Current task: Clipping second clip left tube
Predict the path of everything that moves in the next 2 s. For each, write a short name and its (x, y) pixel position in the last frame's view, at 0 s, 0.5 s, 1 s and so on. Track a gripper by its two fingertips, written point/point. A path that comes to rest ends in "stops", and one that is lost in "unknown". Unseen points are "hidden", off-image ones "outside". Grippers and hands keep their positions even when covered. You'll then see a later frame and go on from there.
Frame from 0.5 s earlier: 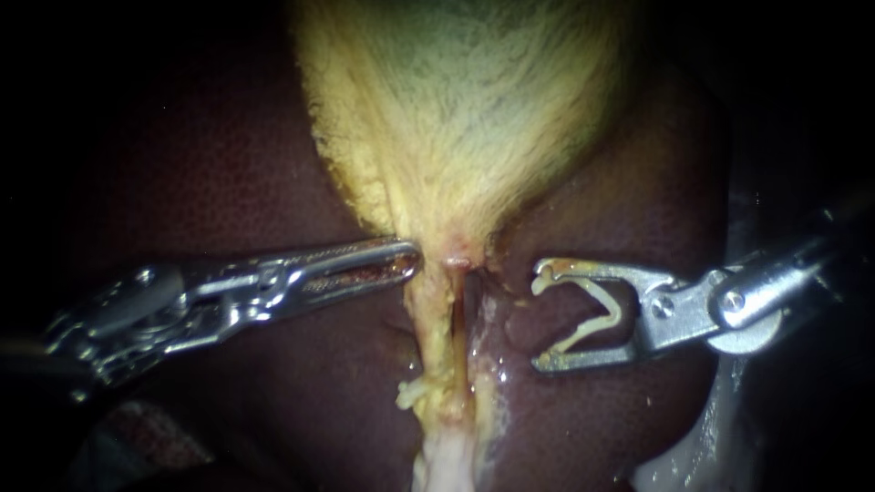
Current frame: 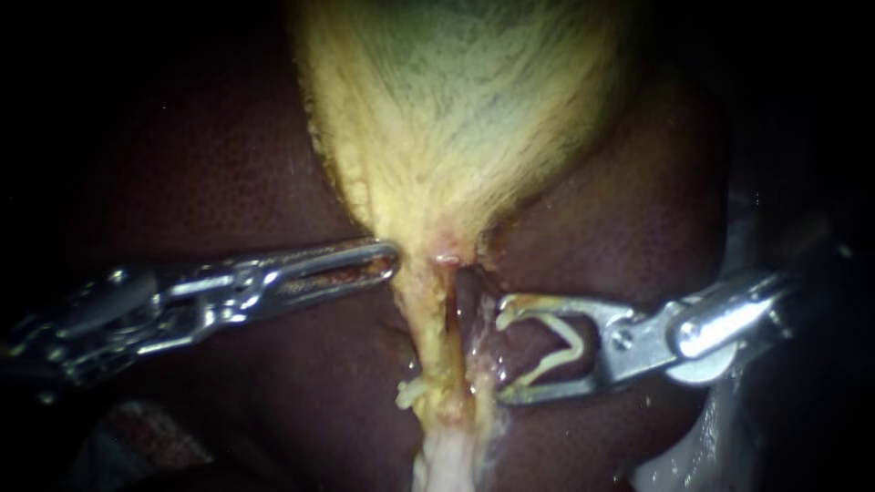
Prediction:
white surgical clip: (543, 347) (453, 381) (450, 350) (416, 391) (401, 399)
left gripper: (398, 256)/(394, 265) (349, 260)/(344, 269) (346, 269)/(342, 279) (353, 267)/(349, 276) (358, 262)/(354, 273)
right gripper: (499, 303)/(499, 398) (414, 342)/(409, 429) (416, 312)/(409, 392) (379, 358)/(376, 432) (360, 372)/(361, 439)

